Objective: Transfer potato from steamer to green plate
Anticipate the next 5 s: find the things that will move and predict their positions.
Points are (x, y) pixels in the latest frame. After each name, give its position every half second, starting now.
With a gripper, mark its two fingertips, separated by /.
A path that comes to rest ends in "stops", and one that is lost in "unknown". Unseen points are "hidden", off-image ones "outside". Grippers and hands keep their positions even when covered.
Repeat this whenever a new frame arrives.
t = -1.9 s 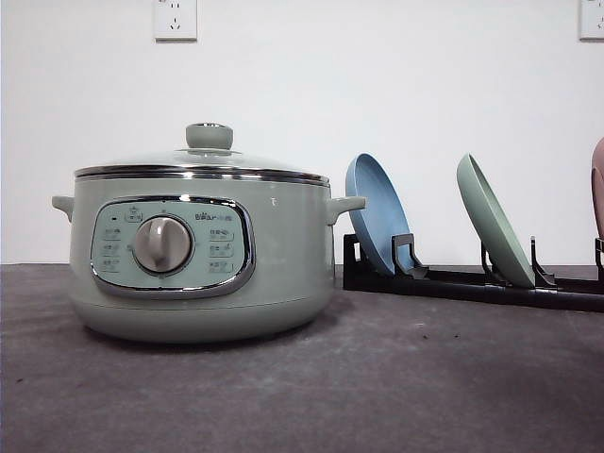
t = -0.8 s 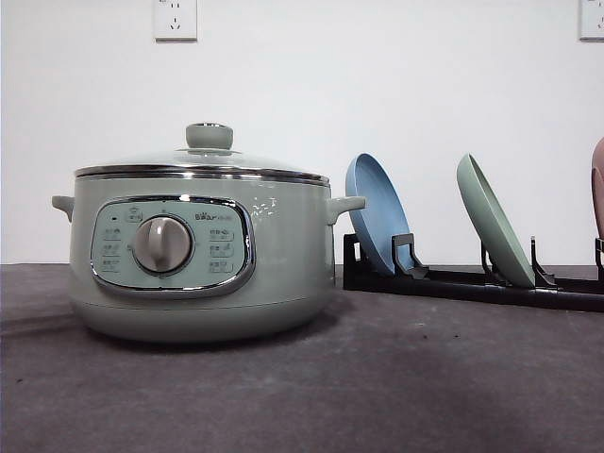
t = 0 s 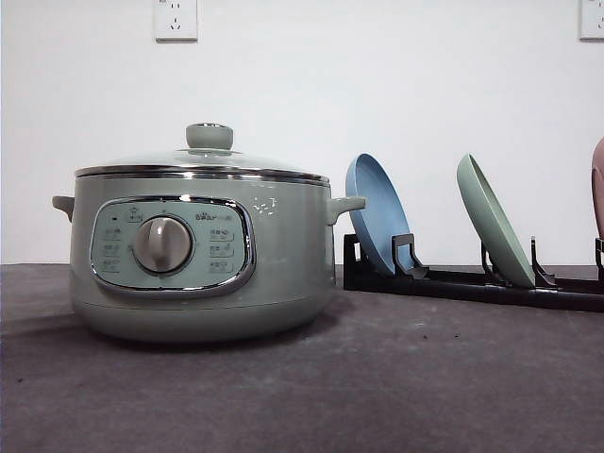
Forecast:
green plate: (495, 222) (495, 222) (495, 222) (495, 222) (495, 222) (495, 222) (495, 222) (496, 209) (488, 118) (510, 52) (516, 158)
right gripper: outside outside outside (582, 41)/(602, 71) (468, 80)/(528, 110) (435, 141)/(496, 164) (447, 171)/(482, 179) (457, 160)/(475, 155) (457, 76)/(474, 71) outside outside

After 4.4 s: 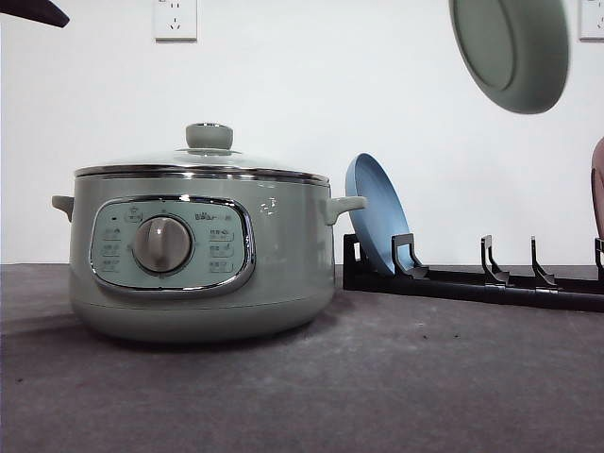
green plate: (510, 38) (515, 144) (520, 250) (524, 335) (524, 366) (524, 372) stops
left gripper: (63, 26)/(69, 21) (63, 26)/(69, 21) (63, 26)/(69, 21) (62, 27)/(68, 22) (58, 32)/(65, 26) (58, 33)/(64, 27) (58, 33)/(64, 27) outside (105, 9)/(156, 0) (143, 71)/(209, 52) (174, 130)/(246, 108)
right gripper: outside outside outside (457, 343)/(474, 318) (328, 275)/(389, 256) (360, 71)/(378, 73) outside outside outside outside outside

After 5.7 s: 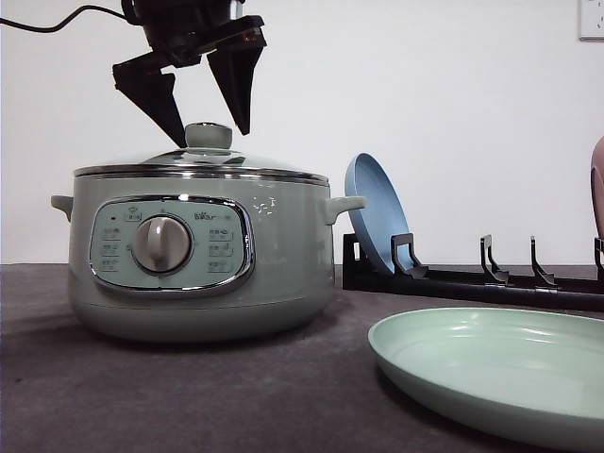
glass steamer lid: (203, 160) (203, 159) (203, 158) (196, 137) (179, 85) (121, 71) (24, 81) (15, 81) stops
left gripper: (184, 148)/(246, 134) (187, 146)/(241, 136) (189, 144)/(235, 138) (184, 119)/(225, 115) (167, 59)/(209, 56) (108, 41)/(150, 40) (9, 51)/(54, 53) (0, 51)/(44, 54) stops
right gripper: outside outside outside outside outside outside outside outside (316, 0)/(348, 57) (234, 103)/(280, 133) (168, 192)/(225, 199)

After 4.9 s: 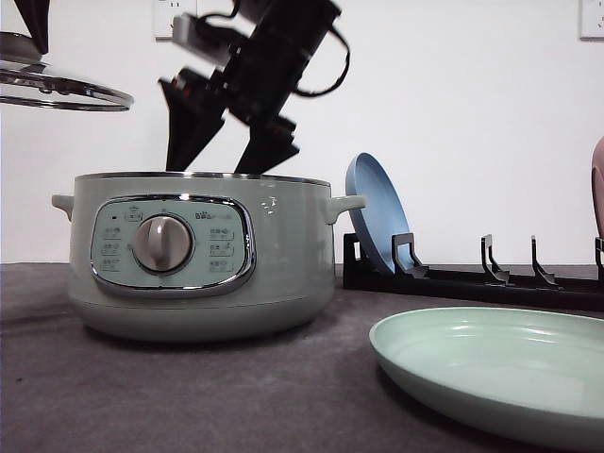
orange-brown potato: hidden hidden hidden (205, 160) (255, 66) hidden (593, 26) (566, 282) (551, 335) (550, 336) (554, 350)
right gripper: (168, 185)/(225, 193) (170, 235)/(224, 234) (181, 251)/(215, 245) (179, 179)/(218, 174) (227, 75)/(264, 66) outside (582, 30)/(602, 24) (534, 293)/(583, 283) (510, 350)/(564, 332) (497, 306)/(565, 298) (460, 97)/(560, 135)

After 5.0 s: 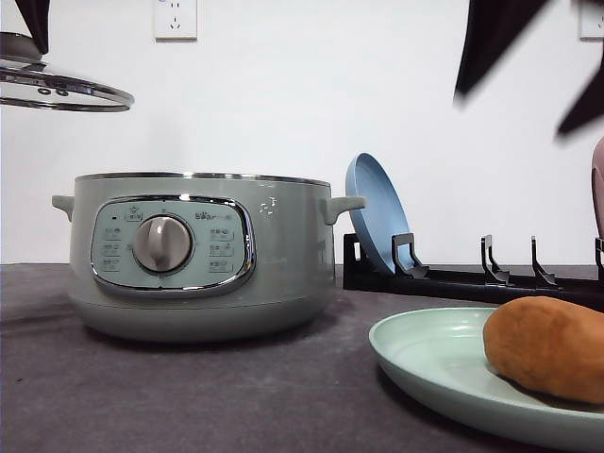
glass steamer lid: (15, 81) (32, 81) (48, 80) (133, 72) (165, 78) (183, 90) (191, 125) (199, 151) (203, 156) stops
left gripper: (0, 51)/(44, 54) (17, 51)/(62, 53) (34, 50)/(79, 53) (120, 39)/(165, 42) (151, 44)/(199, 47) (169, 57)/(218, 60) (179, 92)/(226, 95) (188, 131)/(232, 131) (191, 140)/(236, 138) stops

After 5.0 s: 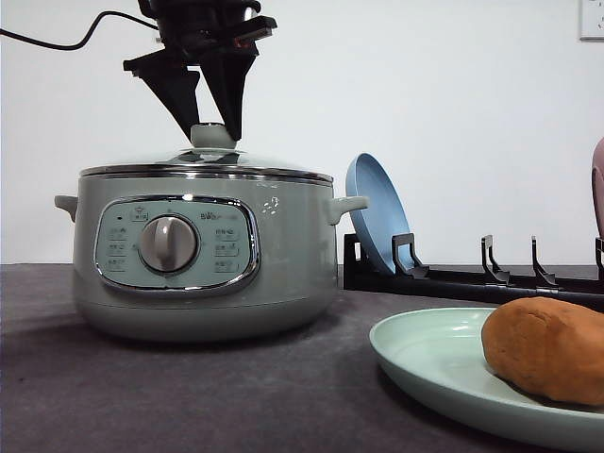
left gripper: (194, 143)/(238, 142) (195, 143)/(247, 137) (185, 106)/(255, 86) outside outside outside outside outside outside outside outside

